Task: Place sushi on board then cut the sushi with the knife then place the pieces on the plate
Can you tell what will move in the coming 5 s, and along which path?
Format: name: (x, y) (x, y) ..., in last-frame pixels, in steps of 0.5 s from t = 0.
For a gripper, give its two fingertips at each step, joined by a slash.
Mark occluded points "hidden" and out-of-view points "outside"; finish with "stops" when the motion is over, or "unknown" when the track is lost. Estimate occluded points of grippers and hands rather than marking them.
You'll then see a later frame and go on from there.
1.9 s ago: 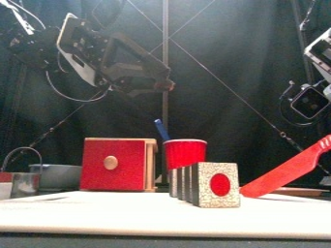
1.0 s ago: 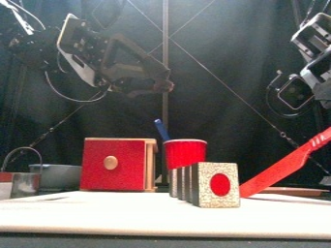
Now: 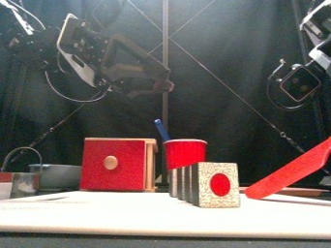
red plastic knife: (312, 161) (304, 178) (296, 195) (292, 202) stops
robot's left gripper: (157, 81)/(150, 66) (157, 82)/(150, 67) (157, 83)/(150, 68) (159, 82)/(152, 67) (161, 70)/(157, 53) (160, 70)/(160, 53) (136, 81)/(134, 64) (124, 88)/(122, 70) (122, 92)/(121, 75) stops
robot's right gripper: (326, 76)/outside (313, 78)/outside (319, 68)/outside (257, 89)/(266, 118) (223, 104)/(216, 122) (201, 124)/(195, 135) (189, 127)/(184, 138) (188, 138)/(183, 146) (190, 145)/(184, 154) (193, 156)/(186, 164) (192, 157)/(188, 164)

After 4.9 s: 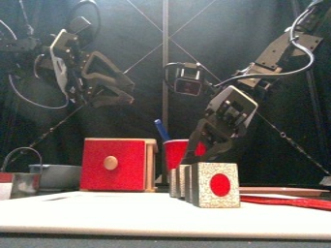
sushi piece with green centre: (184, 183) (186, 171) (211, 154) (243, 161) (238, 177) hidden hidden hidden hidden hidden hidden
robot's left gripper: (121, 94)/(121, 77) (121, 94)/(121, 77) (120, 96)/(120, 79) (120, 97)/(120, 80) (120, 97)/(119, 80) (118, 98)/(115, 82) (118, 98)/(115, 83) (117, 98)/(115, 82) (118, 98)/(115, 82) (119, 96)/(117, 80) (126, 91)/(125, 74)
robot's right gripper: (192, 157)/(187, 163) (192, 150)/(189, 155) (225, 133)/(224, 139) (243, 145)/(251, 149) (233, 166)/(248, 170) (223, 167)/(238, 170) (222, 165)/(237, 167) (219, 164)/(239, 167) (213, 152)/(232, 156) (210, 103)/(217, 118) (209, 101)/(211, 120)

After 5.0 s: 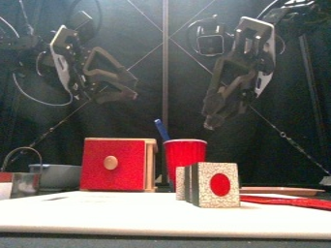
sushi piece with red centre: (192, 183) (192, 183) (192, 183) (192, 183) (192, 183) (192, 183) (192, 182) (213, 160) (253, 158) (256, 167) (254, 175)
robot's left gripper: (126, 91)/(125, 74) (126, 91)/(126, 75) (126, 92)/(126, 75) (125, 93)/(125, 76) (121, 96)/(121, 81) (119, 100)/(118, 84) (116, 104)/(115, 89) (113, 106)/(113, 92) (112, 108)/(111, 93) (112, 108)/(111, 93) (109, 110)/(108, 96)
robot's right gripper: (209, 101)/(211, 120) (204, 81)/(208, 103) (231, 71)/(226, 96) (200, 114)/(198, 130) (192, 144)/(191, 154) (189, 146)/(189, 157) (189, 158)/(190, 165) (207, 138)/(209, 145) (248, 144)/(256, 150) (248, 159)/(260, 162) (246, 165)/(259, 167)

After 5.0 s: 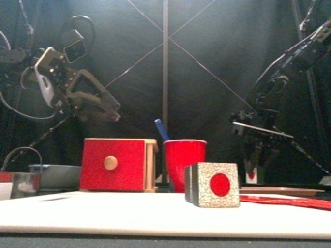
sushi piece with red centre: (254, 175) (256, 184) stops
sushi piece with green centre: (205, 184) (205, 184) (205, 184) (205, 184) (205, 184) (207, 183) (222, 175) (236, 167) (248, 161) hidden hidden
robot's left gripper: (109, 110)/(108, 96) (107, 111)/(106, 98) (107, 111)/(106, 97) (116, 103)/(116, 87) (117, 102)/(117, 86) (114, 105)/(114, 90) (112, 108)/(112, 93) (111, 109)/(111, 94) (108, 112)/(108, 97) (107, 114)/(106, 100) (106, 116)/(105, 101)
robot's right gripper: (246, 165)/(259, 167) (241, 165)/(260, 169) (229, 136)/(241, 142) (216, 106)/(215, 118) (211, 121)/(201, 135) (206, 137)/(196, 148) (206, 165)/(199, 170) (218, 144)/(216, 151) (243, 155)/(251, 159) (229, 167)/(241, 170) (223, 169)/(240, 172)

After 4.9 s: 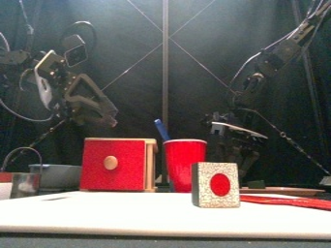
sushi piece with red centre: (216, 185) (216, 185) (216, 185) (216, 185) (216, 185) (230, 180) (247, 175) (264, 169) (266, 180) (263, 180) (267, 183)
robot's right gripper: (223, 168)/(239, 172) (233, 157)/(249, 161) (231, 107)/(232, 122) (231, 107)/(215, 126) (219, 149)/(204, 158) (212, 149)/(206, 157) (241, 146)/(247, 149) (258, 162)/(270, 162) (260, 174)/(272, 173) (256, 173)/(271, 172) (256, 161)/(272, 161)

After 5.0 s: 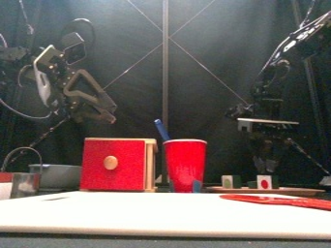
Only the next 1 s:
robot's right gripper: (256, 161)/(272, 161) (216, 116)/(227, 125) (204, 104)/(214, 117)

